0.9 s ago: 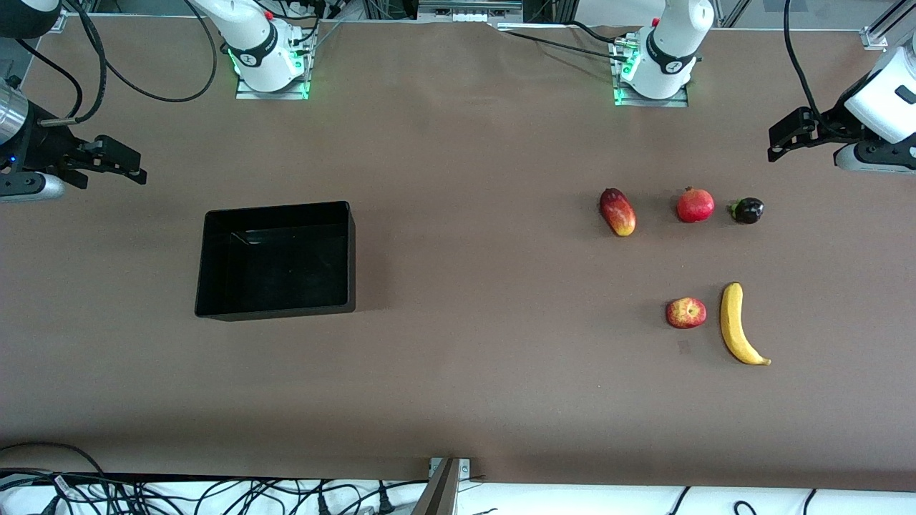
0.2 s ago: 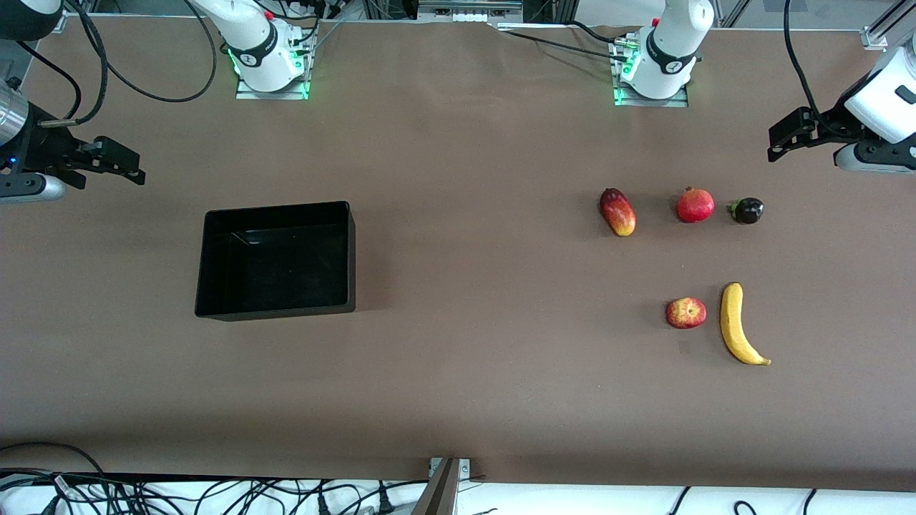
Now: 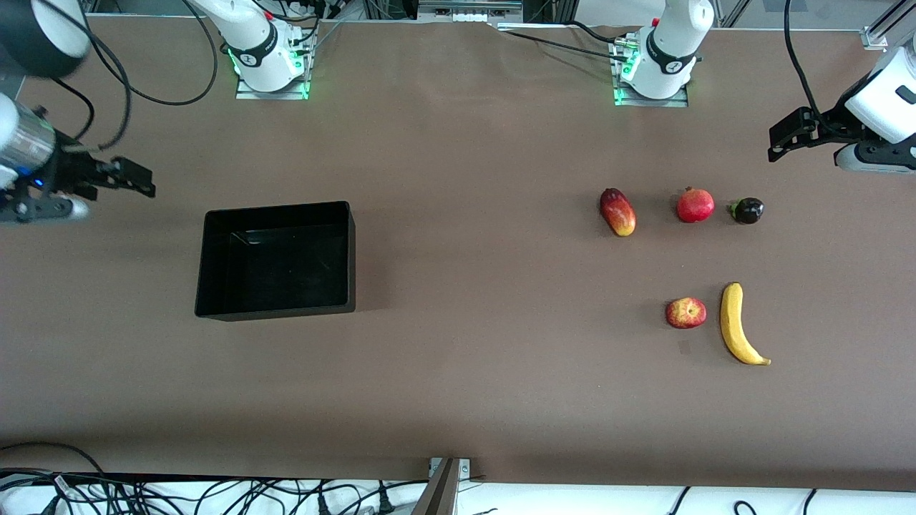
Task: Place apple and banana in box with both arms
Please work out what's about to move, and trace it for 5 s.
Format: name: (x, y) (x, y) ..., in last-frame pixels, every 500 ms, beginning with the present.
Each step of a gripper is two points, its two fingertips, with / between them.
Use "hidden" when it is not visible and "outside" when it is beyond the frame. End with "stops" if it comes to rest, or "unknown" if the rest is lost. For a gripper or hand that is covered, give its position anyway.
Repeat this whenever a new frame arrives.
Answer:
black box: (276, 260) (276, 260) (276, 260) (285, 265) (352, 265) (472, 252) (521, 240) stops
robot's left gripper: (771, 158)/(831, 162) (766, 163)/(826, 167) (722, 269)/(770, 271) (699, 313)/(743, 315) (680, 327)/(720, 329) (665, 321)/(702, 321) (668, 316)/(694, 316) (628, 264)/(658, 259) (529, 245)/(556, 237) (493, 241)/(516, 231) (491, 240)/(514, 231)
robot's right gripper: (100, 197)/(153, 194) (162, 252)/(203, 252) (184, 253)/(213, 253) (216, 257)/(218, 257) (273, 262)/(275, 261) (397, 240)/(399, 240) (447, 231)/(449, 231) (452, 234)/(455, 234) (402, 258)/(431, 259) (256, 247)/(303, 253) (142, 210)/(193, 214)

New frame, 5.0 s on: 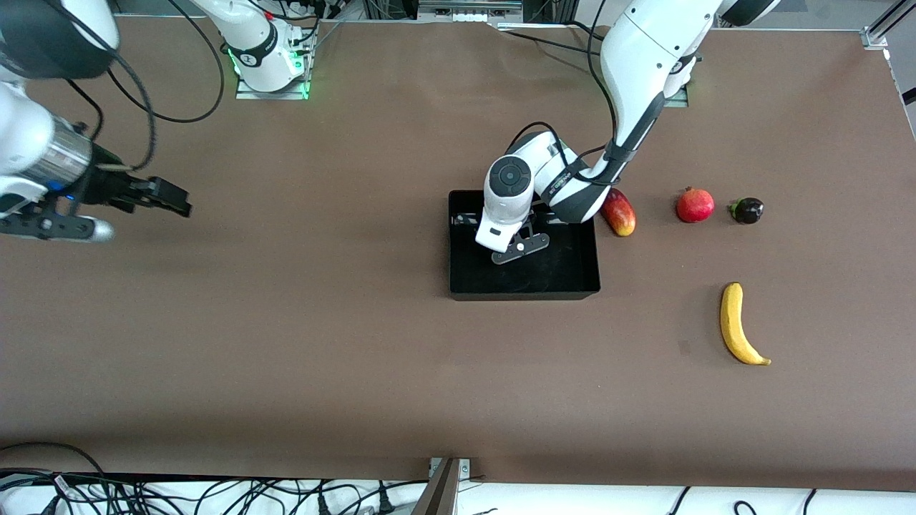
yellow banana: (739, 328) (739, 328) (739, 328) (739, 328) (739, 328) (739, 328) (726, 307) (637, 252) (557, 241) (541, 248) (540, 254)
robot's left gripper: (491, 240)/(514, 231) (490, 237)/(514, 228) (530, 256)/(567, 239) (664, 287)/(709, 282) (727, 324)/(771, 328) (713, 330)/(743, 334) (719, 316)/(734, 317) (623, 265)/(639, 264) (543, 251)/(558, 250) (529, 257)/(543, 255) (527, 262)/(541, 260)
robot's right gripper: (137, 208)/(188, 212) (106, 180)/(159, 183) (93, 186)/(147, 189) stops

